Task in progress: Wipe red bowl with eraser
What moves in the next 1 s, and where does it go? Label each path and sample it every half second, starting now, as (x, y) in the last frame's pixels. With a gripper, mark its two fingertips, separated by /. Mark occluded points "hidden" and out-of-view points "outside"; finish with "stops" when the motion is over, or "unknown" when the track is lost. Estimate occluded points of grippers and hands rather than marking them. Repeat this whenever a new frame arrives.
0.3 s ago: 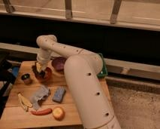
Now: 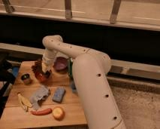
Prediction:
black eraser: (47, 74) (43, 72) (40, 74)
robot's right gripper: (48, 70)/(49, 69) (44, 67)/(45, 67) (42, 69)/(43, 68)

